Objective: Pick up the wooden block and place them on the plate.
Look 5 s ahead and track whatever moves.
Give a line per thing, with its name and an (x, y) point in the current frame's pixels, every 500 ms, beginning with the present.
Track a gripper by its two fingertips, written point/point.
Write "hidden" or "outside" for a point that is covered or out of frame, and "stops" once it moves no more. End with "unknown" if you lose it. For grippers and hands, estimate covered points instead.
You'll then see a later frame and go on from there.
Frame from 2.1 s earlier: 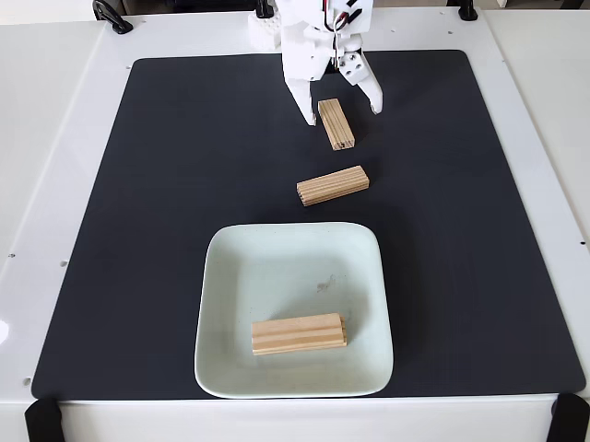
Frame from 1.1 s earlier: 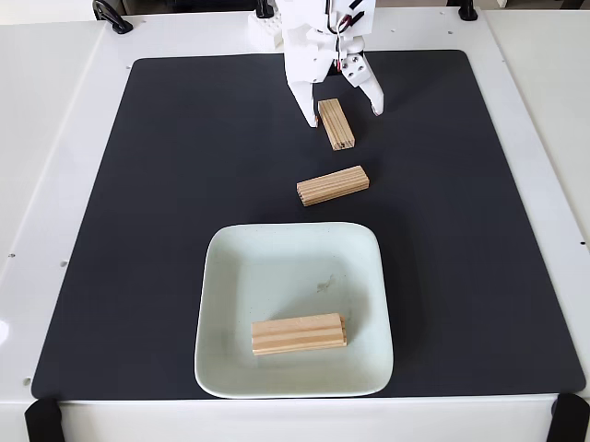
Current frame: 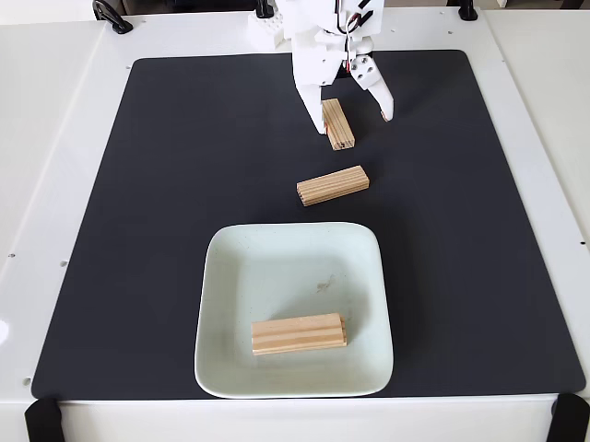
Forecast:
wooden block marked 3: (336, 124) (341, 124) (348, 124) (366, 117) (408, 79) (369, 142) (310, 231) (283, 272) stops
gripper: (324, 132)/(383, 126) (323, 133)/(379, 128) (325, 134)/(339, 133) (343, 133)/(359, 132) (404, 81)/(425, 75) (335, 171)/(345, 171) (284, 252)/(287, 261) (268, 278)/(269, 288) (267, 273)/(269, 283) stops

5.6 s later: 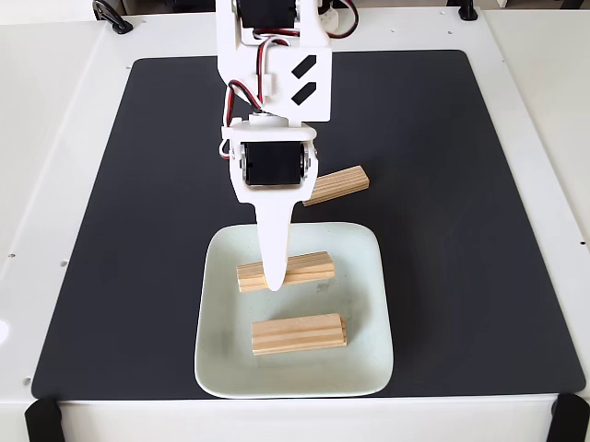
wooden block marked 3: (286, 272) (283, 287) (280, 273) (278, 267) stops
gripper: (271, 274)/(273, 283) (271, 275)/(274, 293) (271, 274)/(274, 291) (308, 208)/(308, 208) (315, 146)/(315, 146) (318, 156)/(320, 157) (316, 157)/(345, 178) (318, 170)/(343, 196) (315, 176)/(334, 201) (315, 179)/(335, 205) (321, 179)/(340, 205)

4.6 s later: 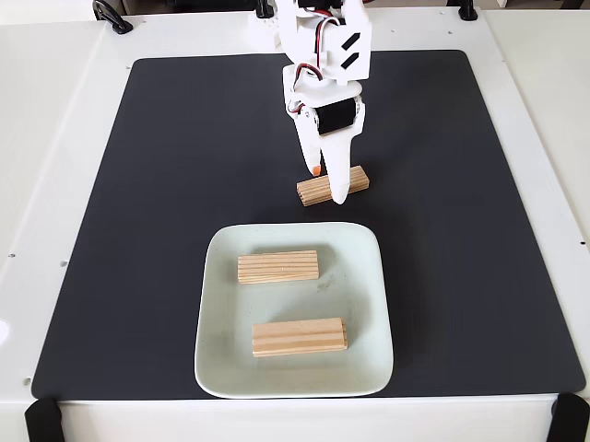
wooden block: (333, 186) (333, 186) (330, 182) (344, 168) (351, 108) (302, 130) (277, 186) (271, 228) (272, 262) (282, 263) (277, 294)
gripper: (315, 179)/(335, 205) (322, 180)/(341, 206) (323, 181)/(330, 192) (323, 180)/(330, 190) (341, 87)/(351, 85) (283, 142)/(286, 145) (259, 186)/(260, 194) (246, 247)/(243, 256) (271, 259)/(270, 269) (276, 259)/(276, 269) (273, 260)/(278, 287)

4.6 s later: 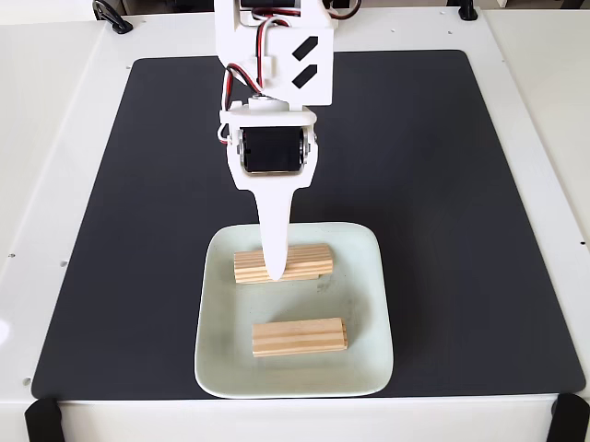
wooden block: (283, 263) (276, 301) stops
gripper: (274, 260)/(275, 272) (275, 255)/(279, 281) (289, 197)/(289, 197) (280, 115)/(280, 115) outside outside outside (271, 2)/(271, 2) (279, 98)/(279, 98) (283, 102)/(283, 102) (283, 102)/(283, 102)

